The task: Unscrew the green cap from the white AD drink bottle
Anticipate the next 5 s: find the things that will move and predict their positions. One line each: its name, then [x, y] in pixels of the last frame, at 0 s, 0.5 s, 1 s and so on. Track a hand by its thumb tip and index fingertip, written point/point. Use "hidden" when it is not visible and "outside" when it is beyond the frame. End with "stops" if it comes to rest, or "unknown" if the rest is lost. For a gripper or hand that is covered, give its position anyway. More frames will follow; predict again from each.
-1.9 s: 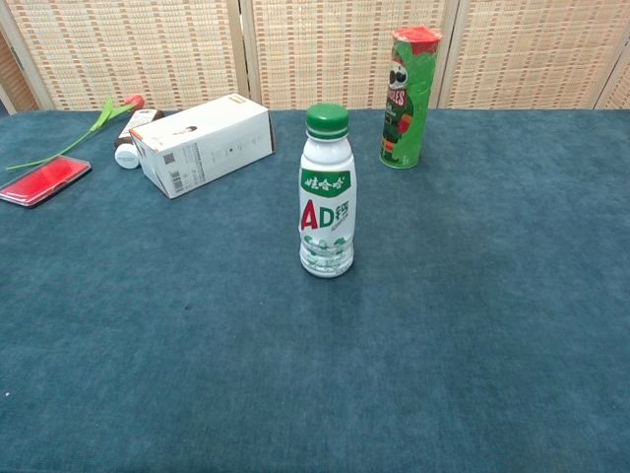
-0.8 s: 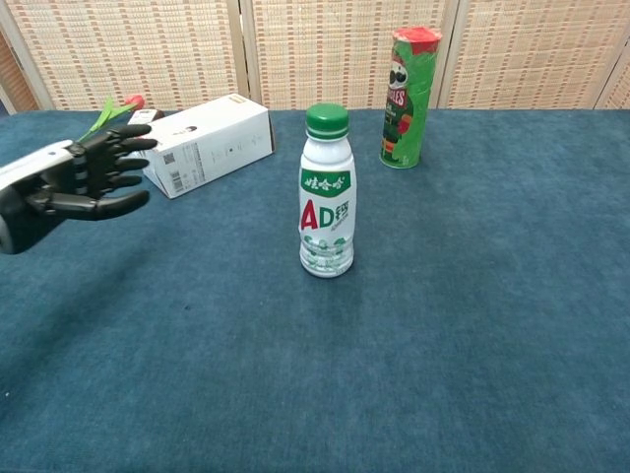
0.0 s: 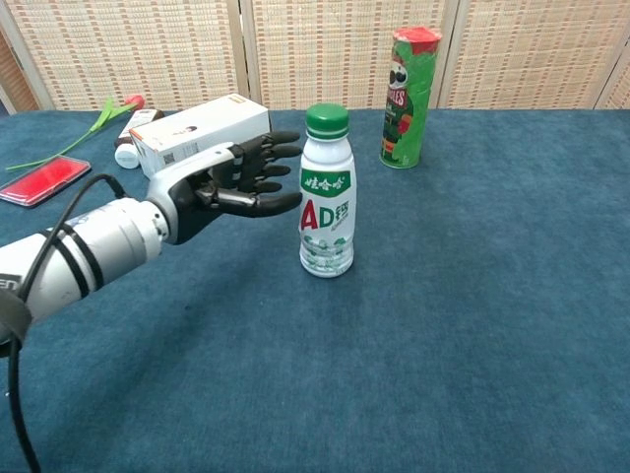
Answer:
white AD drink bottle: [327, 200] [328, 200] [330, 202] [318, 182] [313, 177] [311, 173] [328, 177] [350, 185] [354, 188] [368, 191] [380, 201]
green bottle cap: [327, 117] [328, 117] [332, 121] [311, 95] [313, 82] [315, 74] [339, 76] [368, 84] [373, 88] [387, 90] [397, 99]
left robot hand: [300, 197]/[298, 136] [331, 200]/[328, 147] [353, 200]/[349, 154] [347, 172]/[338, 141] [346, 166]/[336, 136] [347, 162]/[337, 132] [367, 169]/[357, 135] [390, 180]/[380, 141] [394, 184]/[382, 144] [410, 188]/[399, 148] [422, 197]/[412, 157]
right robot hand: outside outside outside outside [537, 87]/[476, 51] [512, 78]/[450, 64] [483, 64]/[423, 71] [462, 61]/[409, 79] [450, 62]/[407, 89] [437, 60]/[399, 83] [418, 50]/[377, 82]

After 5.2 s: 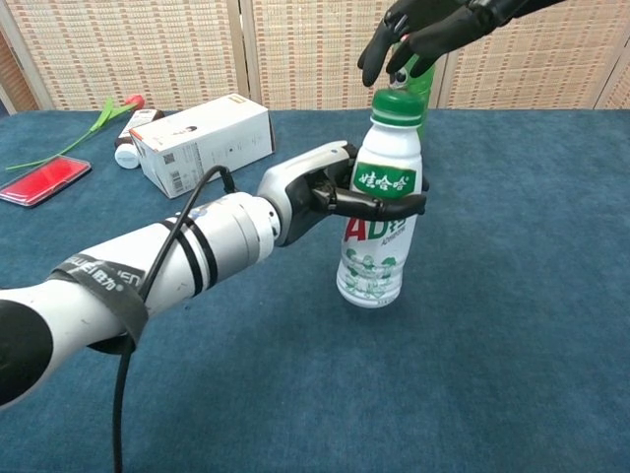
white AD drink bottle: [382, 207] [379, 208] [380, 212] [380, 207] [399, 214] [398, 222] [390, 222] [391, 216] [397, 213] [399, 215] [395, 219]
green bottle cap: [398, 104] [400, 108] [406, 114] [400, 105] [425, 111] [425, 120] [417, 121] [417, 113] [422, 108] [427, 110] [422, 114]
left robot hand: [424, 202]/[414, 162] [420, 207]/[411, 164] [423, 213]/[414, 169] [423, 205]/[414, 163] [445, 215]/[435, 170] [444, 224]/[434, 178] [435, 222]/[425, 177] [437, 214]/[427, 172] [442, 211]/[432, 170] [445, 214]/[434, 172] [440, 218]/[429, 174]
right robot hand: [408, 43]/[367, 84] [448, 37]/[398, 61] [464, 59]/[411, 92] [467, 64]/[420, 102] [444, 56]/[395, 99] [457, 45]/[401, 87] [488, 60]/[430, 105] [490, 58]/[435, 105] [479, 54]/[423, 101] [473, 44]/[418, 97] [478, 38]/[435, 97]

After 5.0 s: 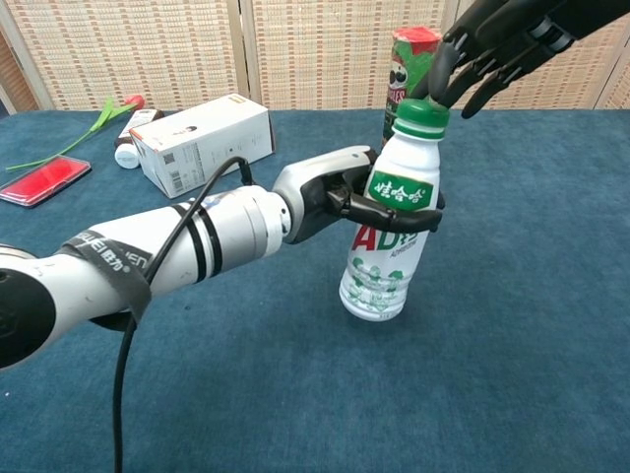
white AD drink bottle: [395, 219] [386, 221] [386, 221] [394, 215] [399, 215] [403, 218] [385, 211] [362, 191] [313, 178] [270, 187] [256, 195]
green bottle cap: [422, 114] [415, 118] [416, 119] [426, 106] [431, 103] [442, 112] [449, 117] [416, 336] hidden hidden hidden
left robot hand: [440, 218]/[429, 174] [431, 221]/[422, 176] [431, 222]/[423, 177] [441, 214]/[432, 171] [447, 212]/[437, 170] [452, 218]/[442, 175] [435, 215]/[426, 173] [409, 193]/[400, 153] [355, 179]/[347, 141] [309, 188]/[301, 147] [294, 199]/[287, 157]
right robot hand: [478, 38]/[435, 97] [489, 16]/[427, 68] [505, 51]/[446, 98] [500, 51]/[446, 105] [494, 58]/[439, 103] [474, 57]/[418, 101] [476, 47]/[422, 104] [430, 33]/[428, 64] [440, 5]/[452, 21] [459, 1]/[478, 4] [466, 0]/[486, 2]

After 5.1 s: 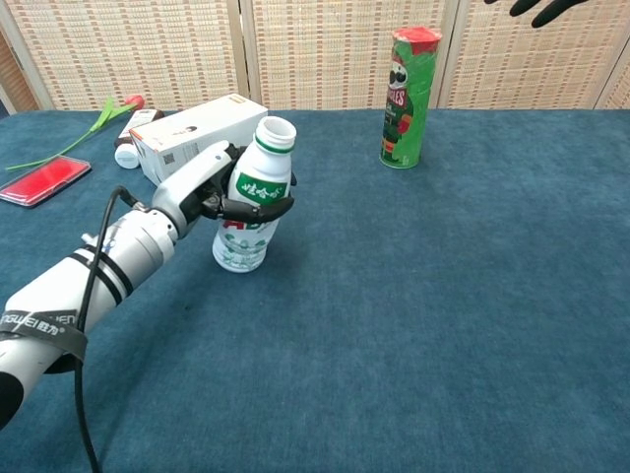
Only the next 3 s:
white AD drink bottle: [255, 196] [262, 195] [259, 192] [246, 192] [234, 192] stops
left robot hand: [292, 201]/[286, 159] [296, 207]/[292, 153] [294, 200]/[288, 146] [281, 190]/[269, 131] [265, 180]/[256, 112] [201, 160]/[199, 79] [66, 167]/[75, 79]

